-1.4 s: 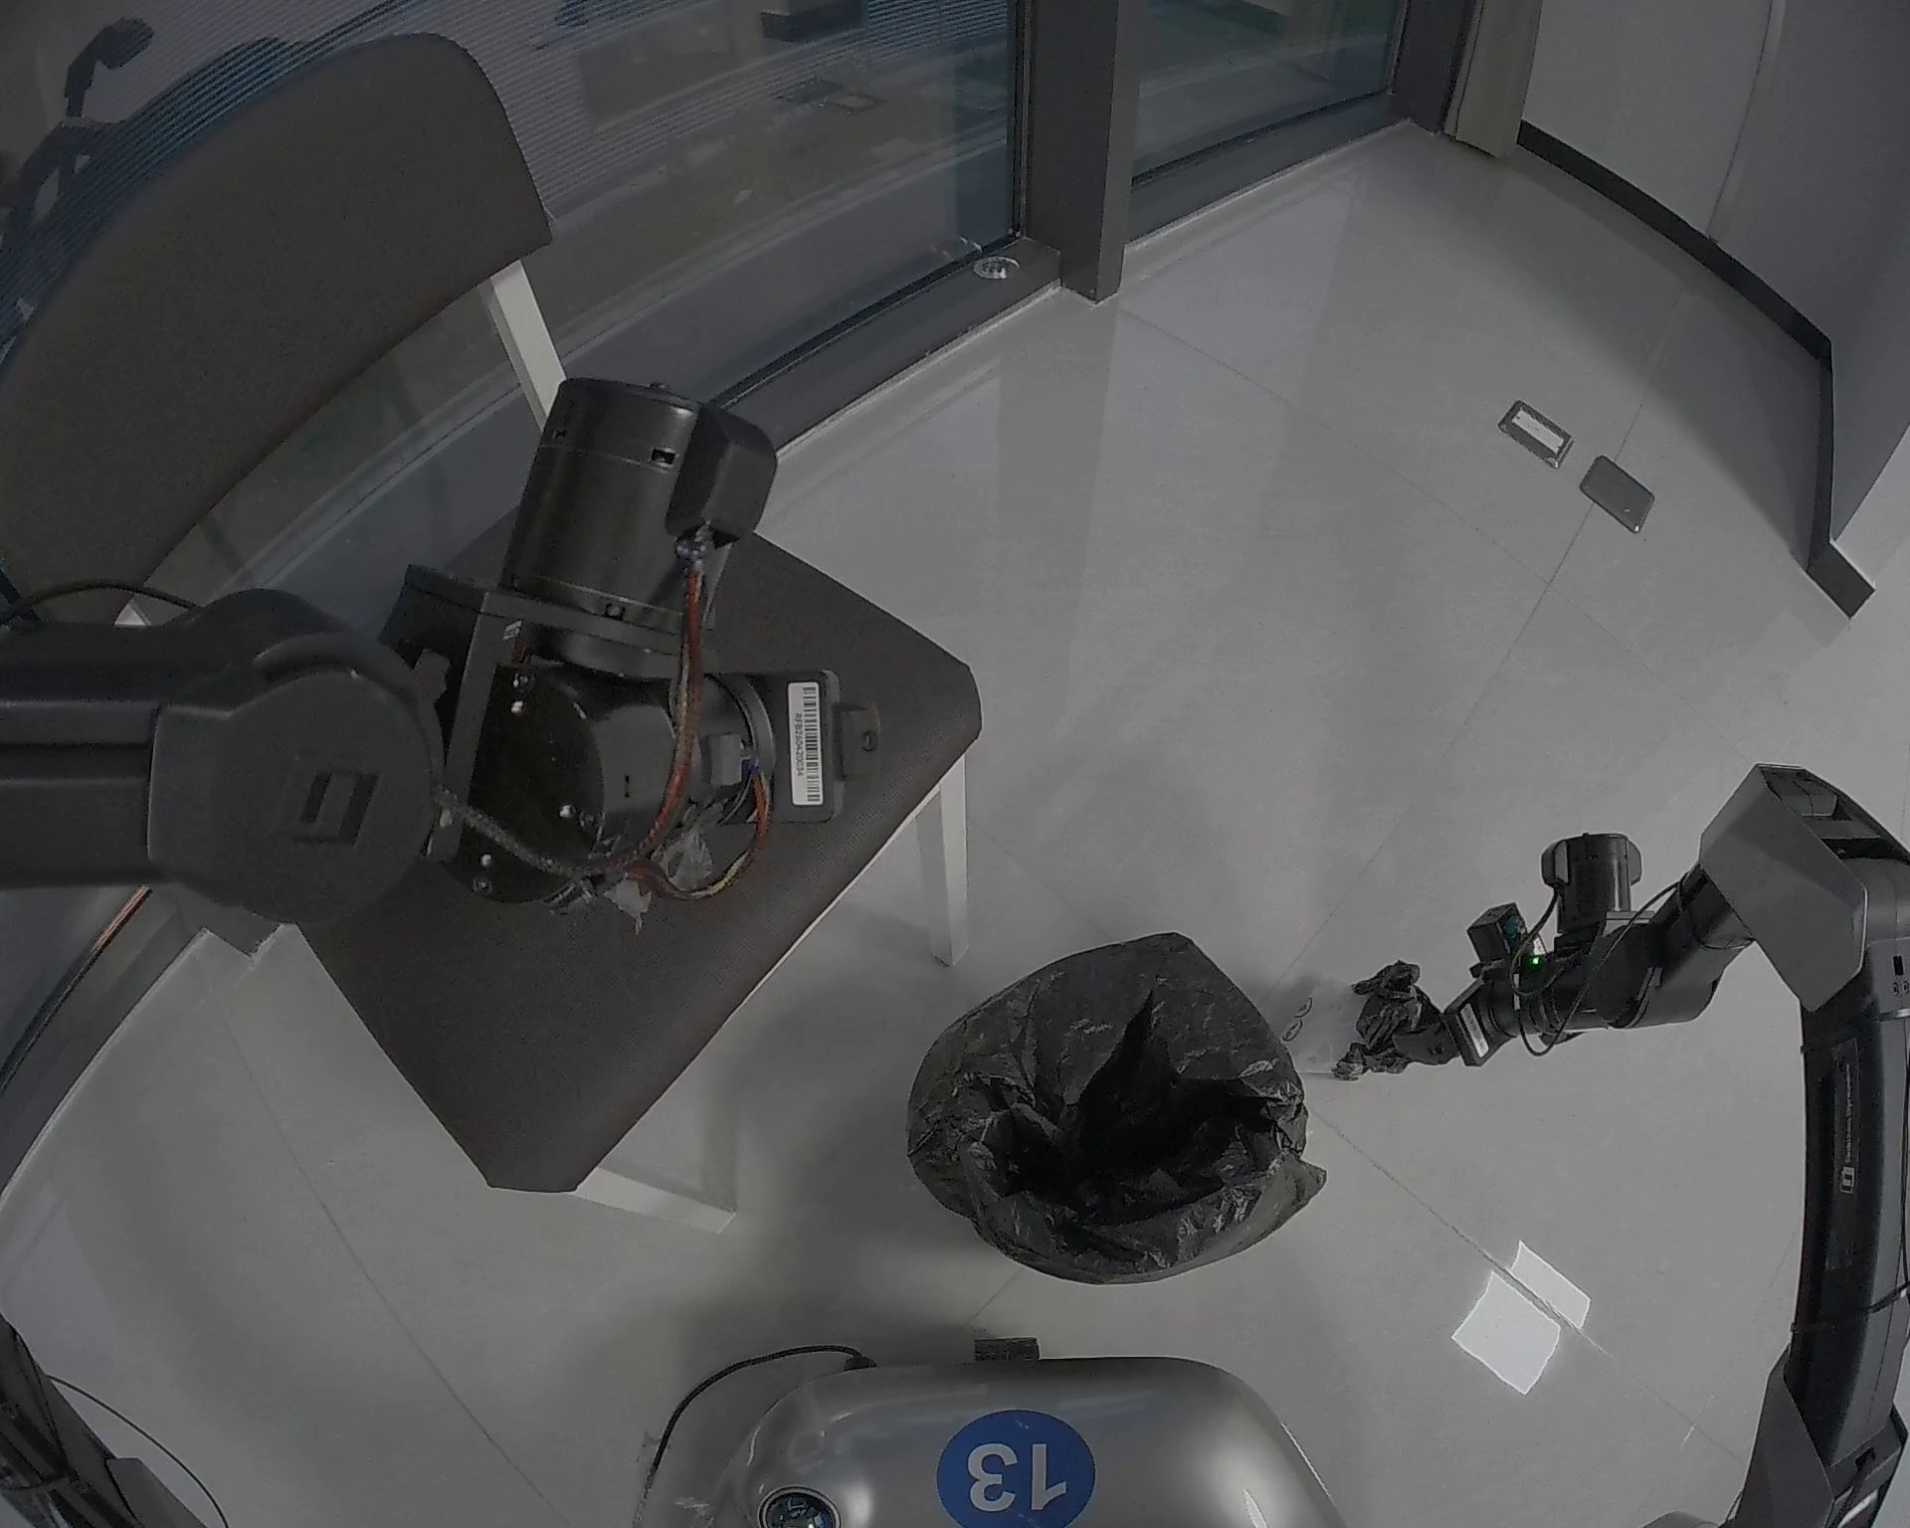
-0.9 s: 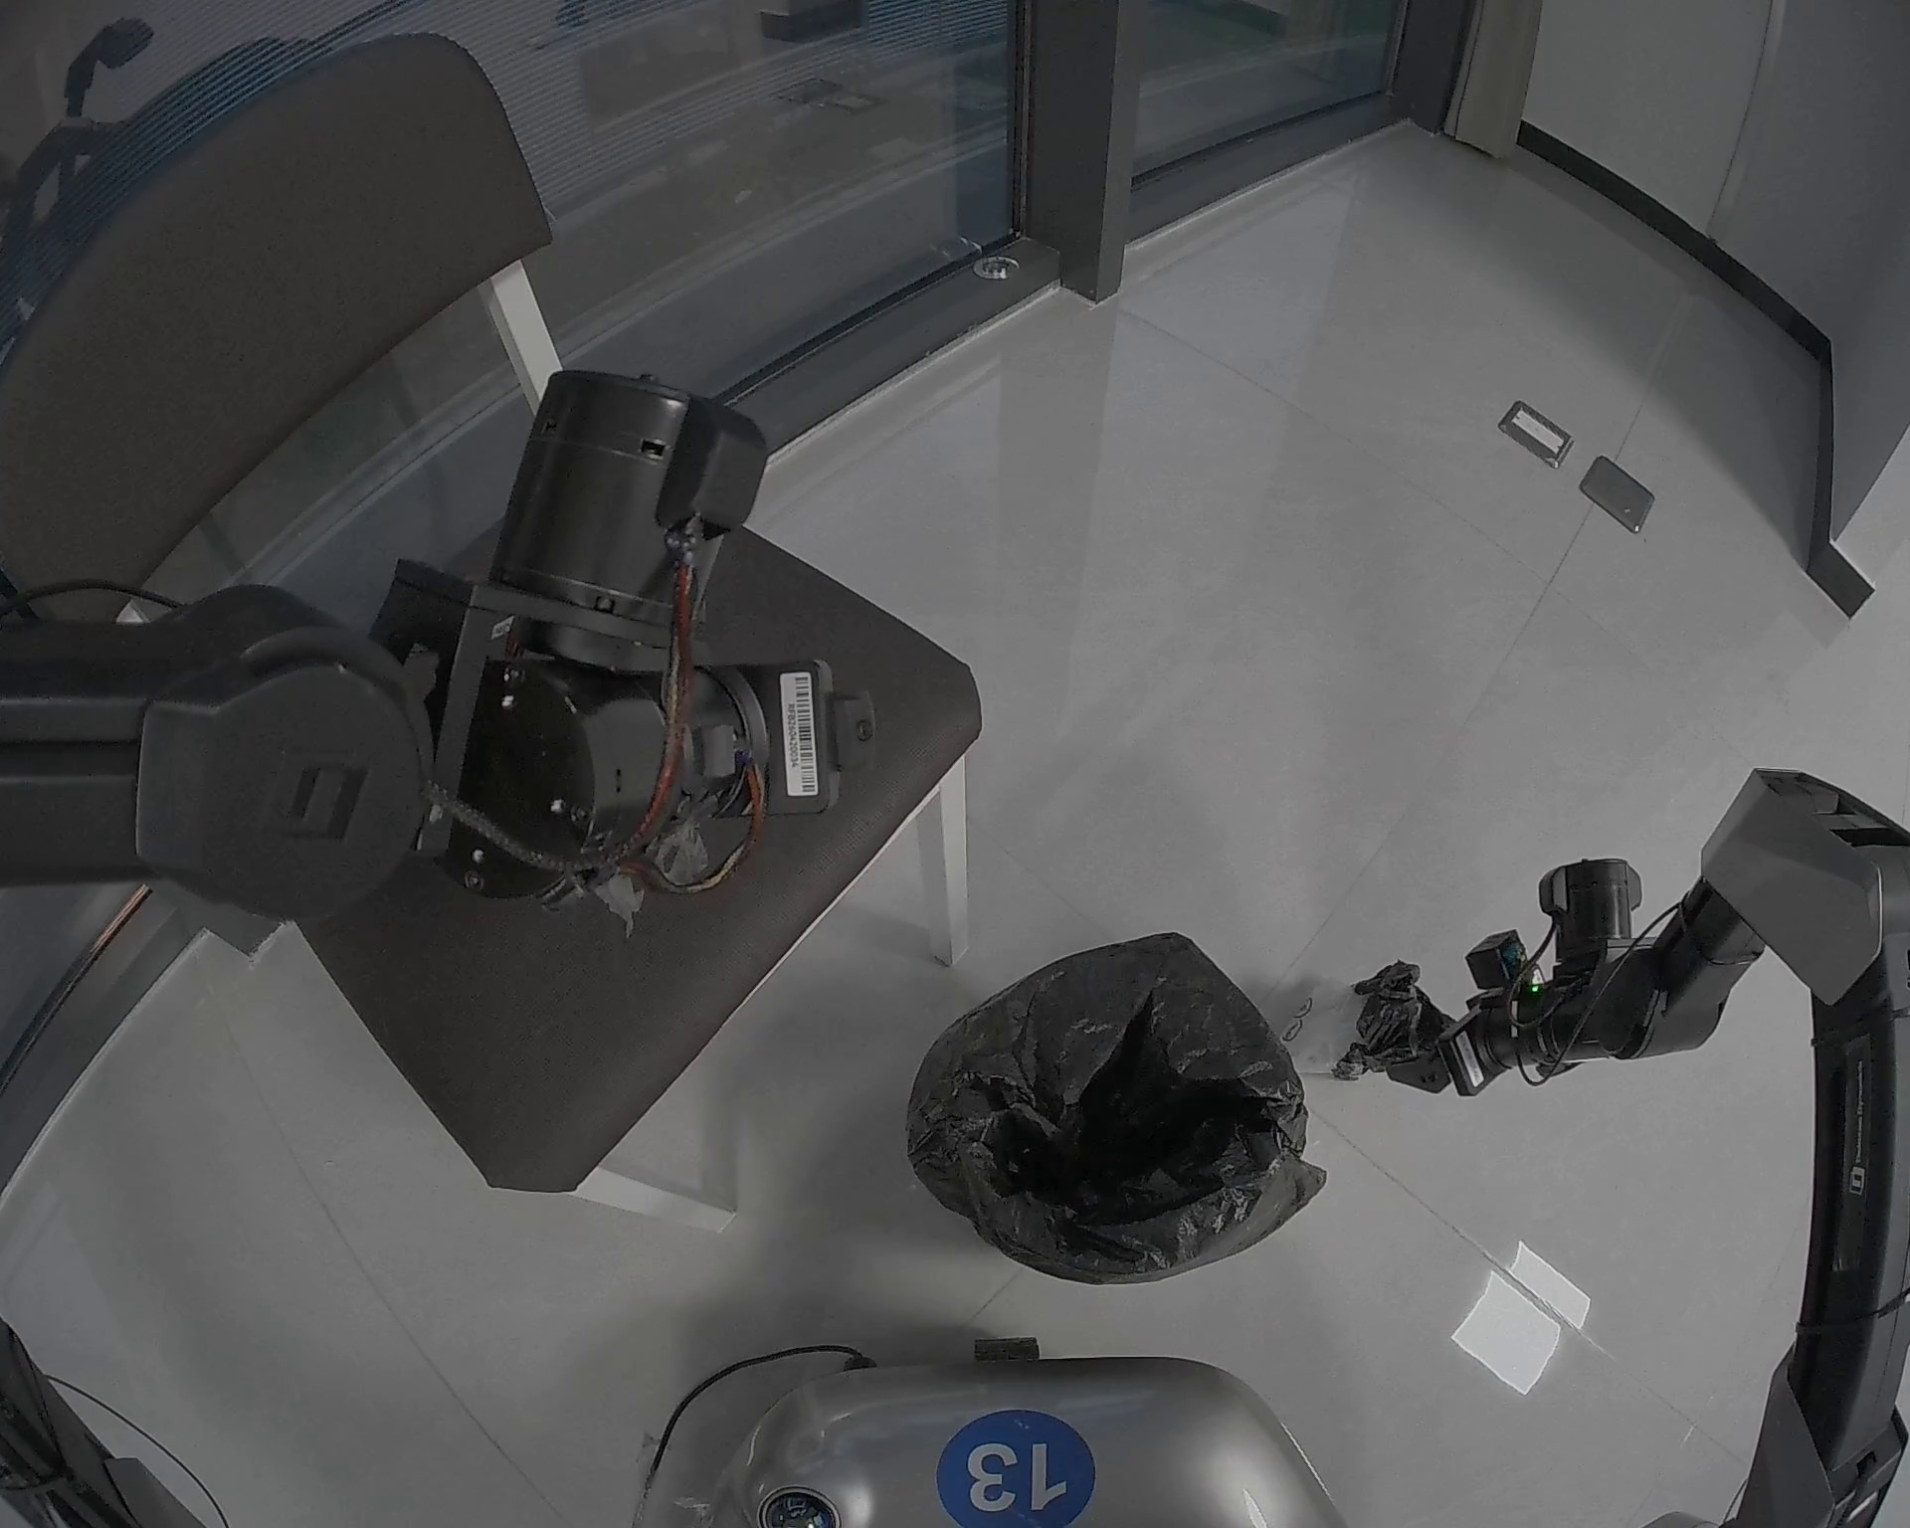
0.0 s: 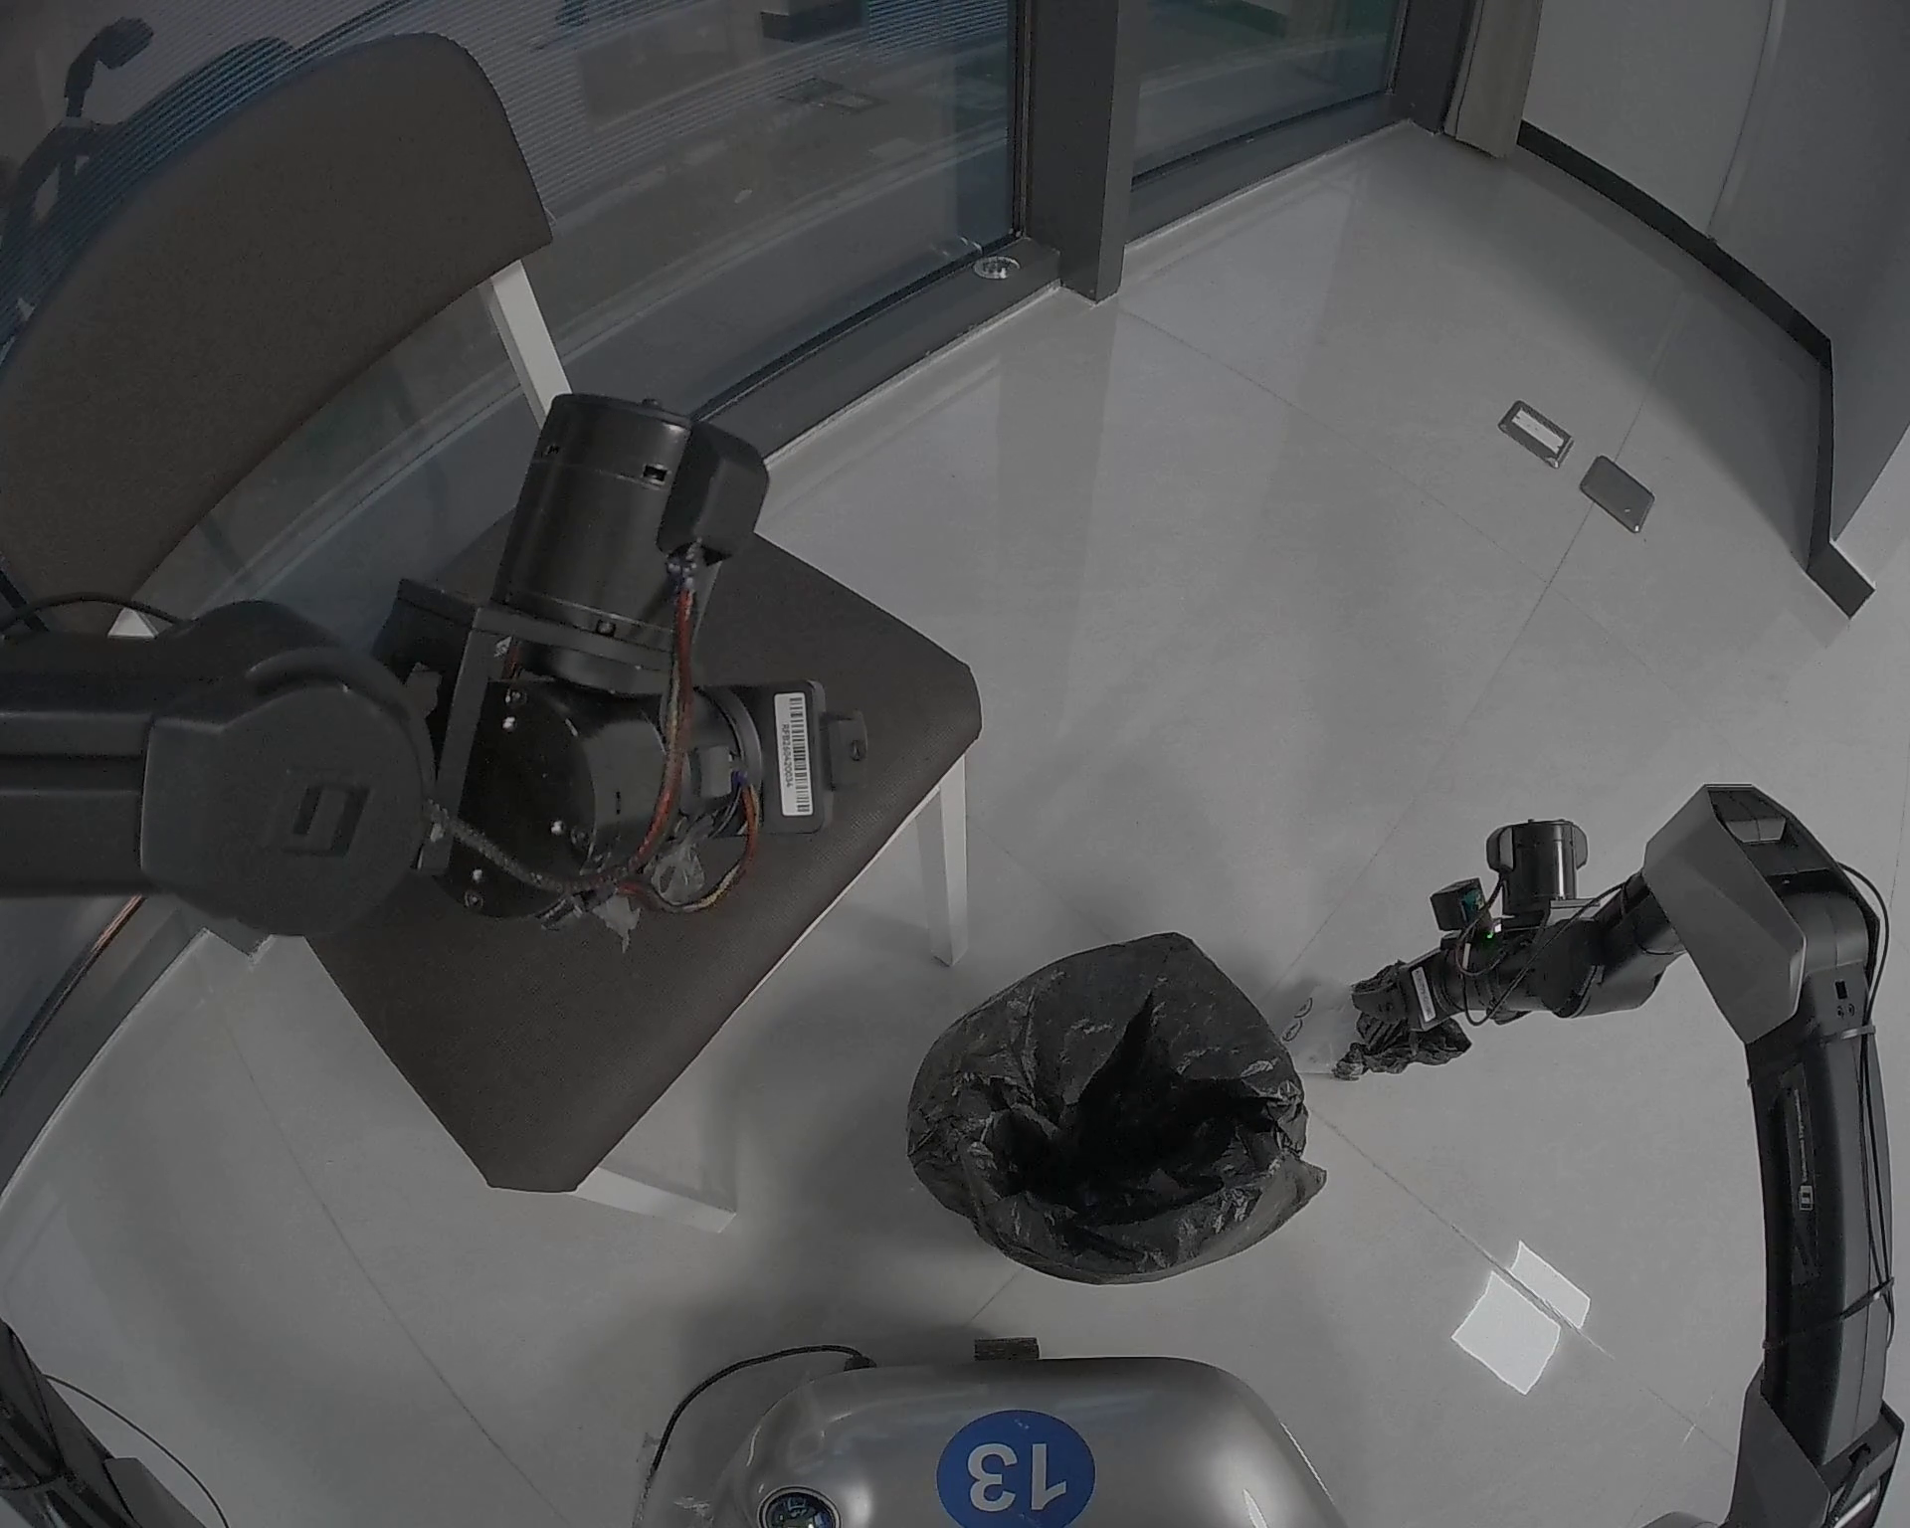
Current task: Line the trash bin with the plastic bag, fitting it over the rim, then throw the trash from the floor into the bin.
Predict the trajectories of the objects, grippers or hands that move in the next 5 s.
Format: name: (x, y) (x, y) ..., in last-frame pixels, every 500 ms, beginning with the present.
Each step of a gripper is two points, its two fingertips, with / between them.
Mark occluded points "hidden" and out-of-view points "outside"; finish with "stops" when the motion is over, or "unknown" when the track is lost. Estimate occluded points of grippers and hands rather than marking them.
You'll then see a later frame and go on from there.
translucent white plastic pouch: (1331, 1030) (1331, 1027) (1340, 1024) (1352, 1020) (1370, 945) (1376, 820) (1258, 880) (1177, 1003) (1133, 1076) (1086, 1131) (1083, 1134)
crumpled black plastic scrap: (1397, 1018) (1397, 1018) (1406, 1009) (1418, 996) (1438, 917) (1452, 788) (1352, 828) (1268, 940) (1221, 1025) (1176, 1105) (1173, 1110)
left gripper: (865, 740)/(854, 746) (863, 754)/(851, 760) (861, 767)/(849, 773) (858, 779)/(846, 785) (838, 810)/(826, 816) (805, 854)/(793, 860) (789, 862)/(777, 868) (786, 844)/(774, 850) (784, 820)/(772, 826) (782, 801)/(770, 807) (674, 804)/(662, 811)
right gripper: (1370, 1024)/(1376, 1041) (1365, 1024)/(1371, 1041) (1373, 1015)/(1379, 1033) (1385, 1002)/(1391, 1020) (1411, 924)/(1416, 943) (1433, 798)/(1436, 820) (1333, 846)/(1336, 872) (1256, 956)/(1261, 983) (1243, 974)/(1216, 1049) (1256, 931)/(1167, 1095) (1358, 975)/(1305, 1078)

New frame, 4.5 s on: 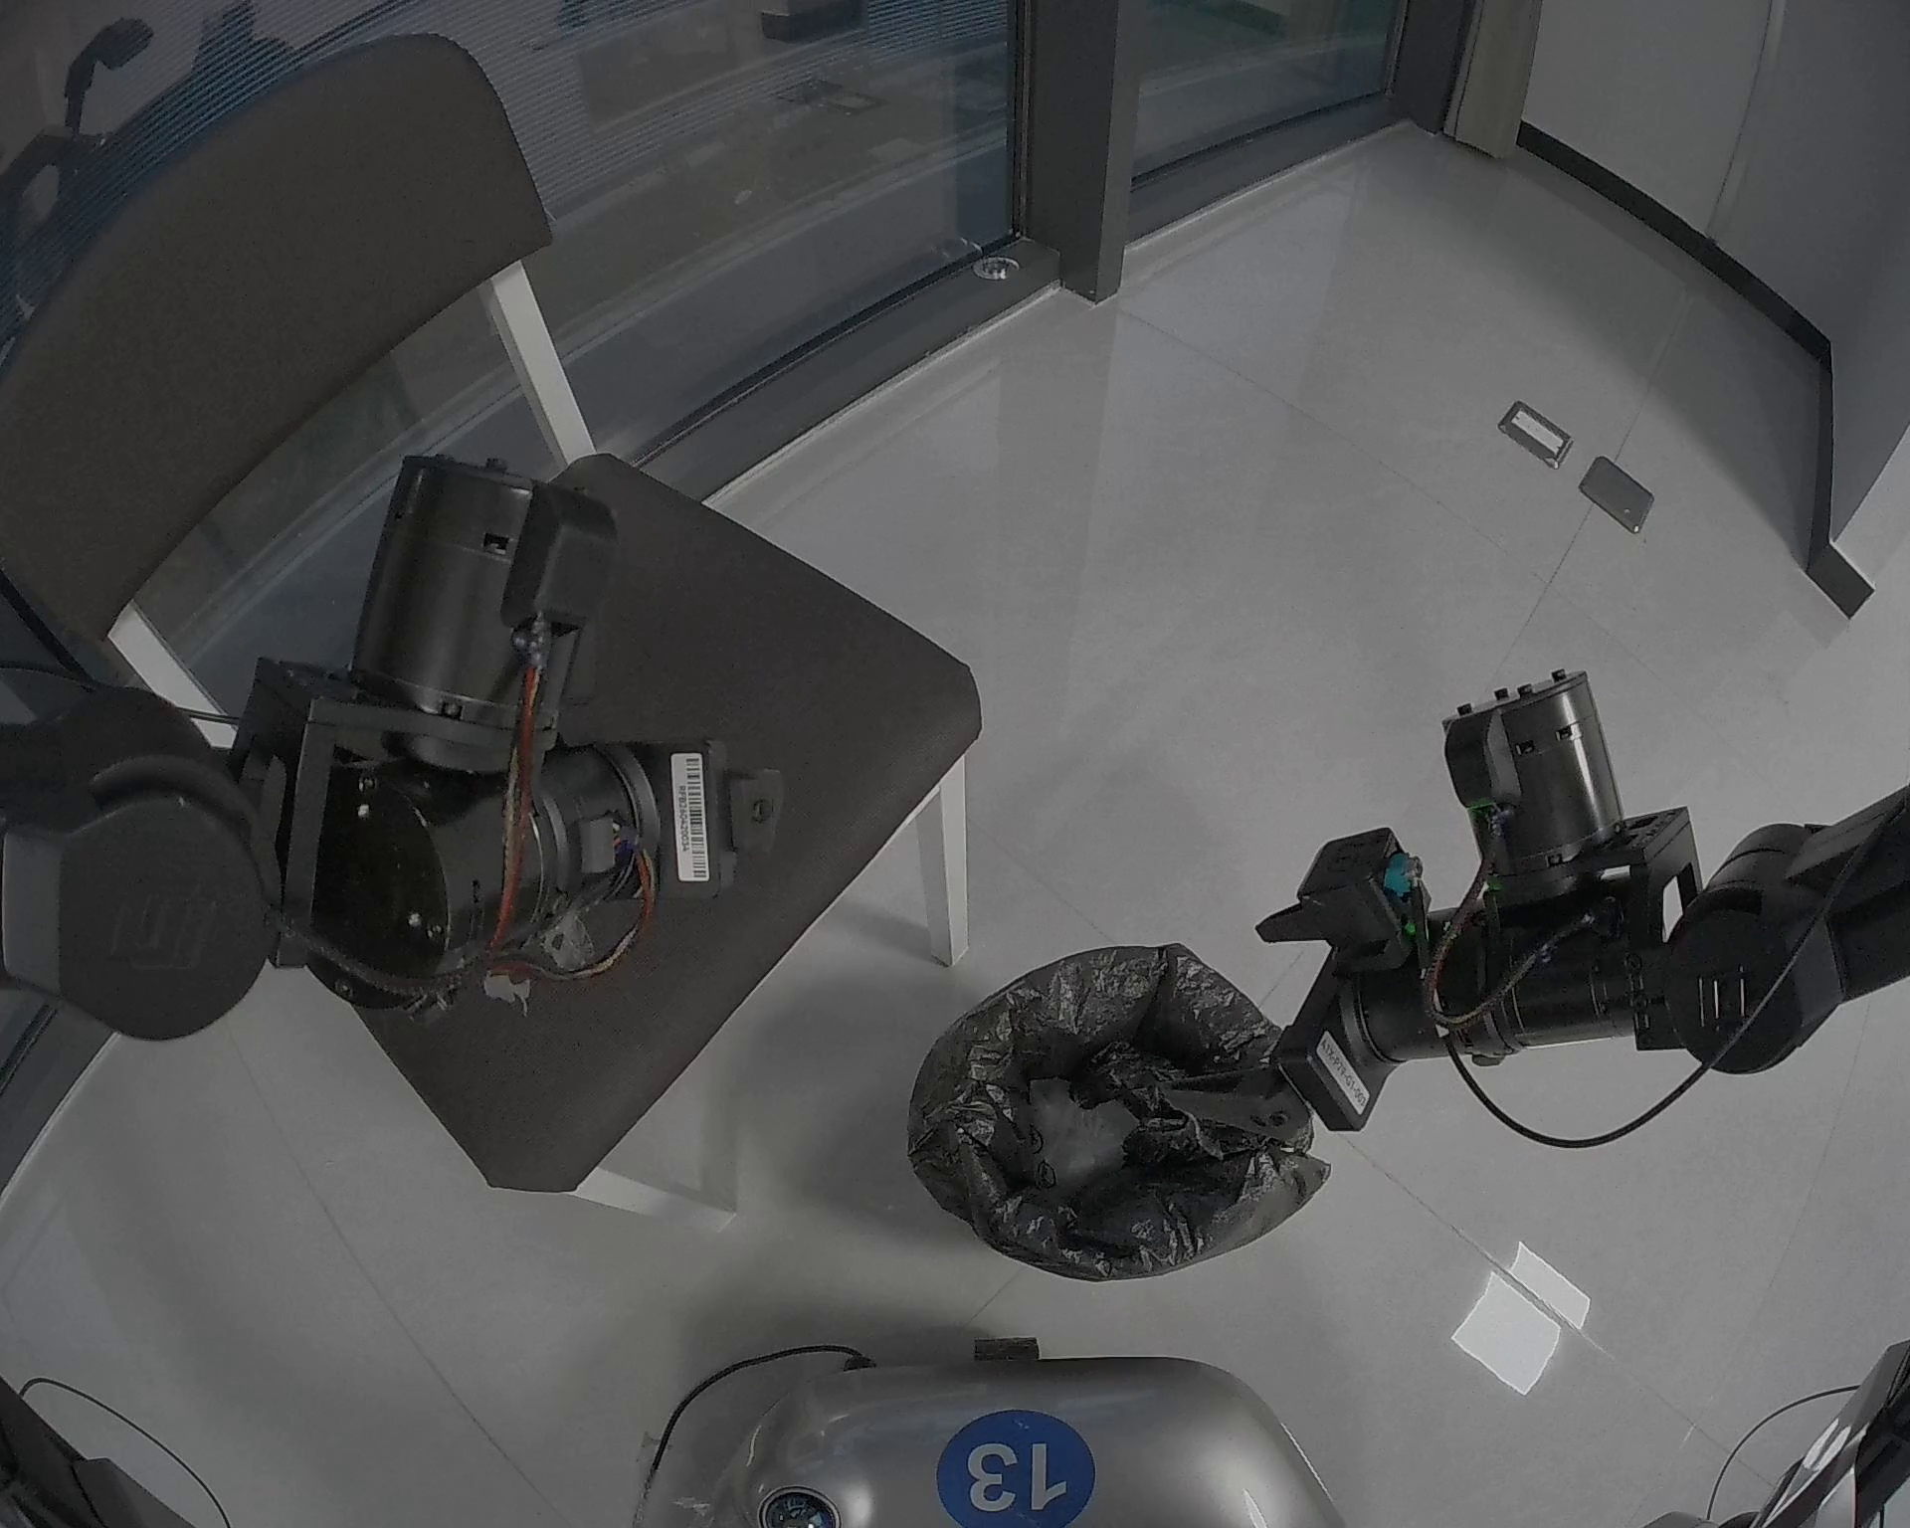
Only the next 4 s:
left gripper: (782, 800)/(770, 806) (667, 804)/(655, 811) (551, 808)/(539, 817) (272, 809)/(262, 818) outside outside outside (23, 1231)/(137, 1262) (116, 1262)/(269, 1370)
right gripper: (1256, 928)/(1164, 1098) (1365, 978)/(1315, 1077) (1473, 1029)/(1465, 1055) (1760, 965)/(1678, 1019) (1903, 1070)/(1800, 1141) (1908, 1193)/(1810, 1263) (1907, 1212)/(1802, 1283) stops

